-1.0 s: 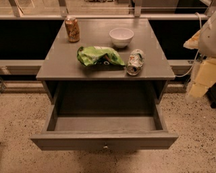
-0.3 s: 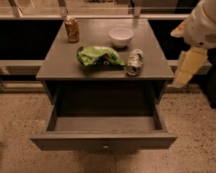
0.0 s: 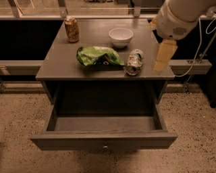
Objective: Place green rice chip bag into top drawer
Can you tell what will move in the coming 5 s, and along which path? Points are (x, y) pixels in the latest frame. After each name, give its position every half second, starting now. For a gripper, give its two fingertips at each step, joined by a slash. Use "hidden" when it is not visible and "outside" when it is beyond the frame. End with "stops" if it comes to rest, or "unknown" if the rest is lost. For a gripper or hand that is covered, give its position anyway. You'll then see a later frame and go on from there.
green rice chip bag: (99, 56) (99, 56) (99, 56) (99, 58) (96, 58) (96, 59) (100, 62) (102, 86) (104, 105) (114, 113) (124, 114)
robot gripper: (156, 73)/(149, 26) (117, 70)/(109, 30) (96, 71)/(88, 41) (88, 71)/(83, 52) (86, 67)/(83, 51) (88, 62)/(86, 47) (95, 61)/(94, 46) (99, 86)/(98, 72) (99, 103)/(99, 91) (107, 112)/(107, 100) (113, 115)/(114, 104)

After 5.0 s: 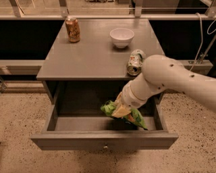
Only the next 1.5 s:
robot gripper: (113, 115)/(114, 104) (113, 109)/(114, 101) (113, 111)/(115, 98) (112, 113)/(115, 96)

